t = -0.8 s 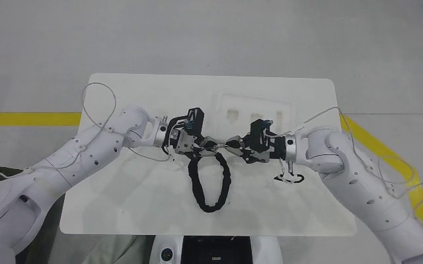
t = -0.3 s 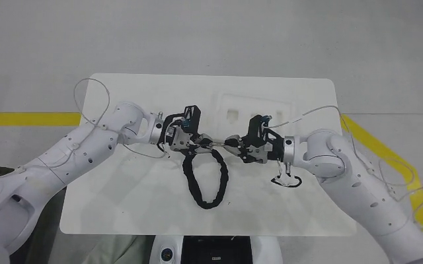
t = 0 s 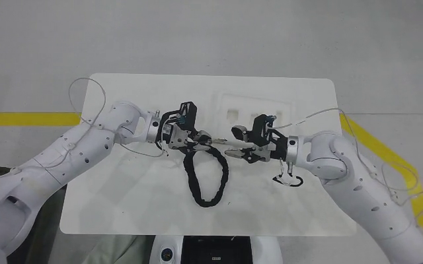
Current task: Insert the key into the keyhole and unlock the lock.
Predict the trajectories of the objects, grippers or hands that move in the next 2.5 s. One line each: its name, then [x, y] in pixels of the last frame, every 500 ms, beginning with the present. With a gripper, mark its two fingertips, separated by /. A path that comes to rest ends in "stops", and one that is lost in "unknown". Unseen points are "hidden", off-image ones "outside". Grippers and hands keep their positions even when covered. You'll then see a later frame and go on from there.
black chain lock: [206, 174] [196, 168] stops
small metal key with ring: [219, 141] [195, 133] [194, 135] [194, 132] stops
robot's left gripper: [210, 145]/[210, 148] [186, 138]/[186, 141] [180, 132]/[182, 149] [170, 94]/[178, 132] [148, 67]/[163, 106] [141, 62]/[158, 102]
robot's right gripper: [225, 155]/[231, 132] [230, 170]/[241, 126] [237, 167]/[249, 125] [252, 144]/[270, 103] [271, 121]/[292, 80] [275, 119]/[300, 73]

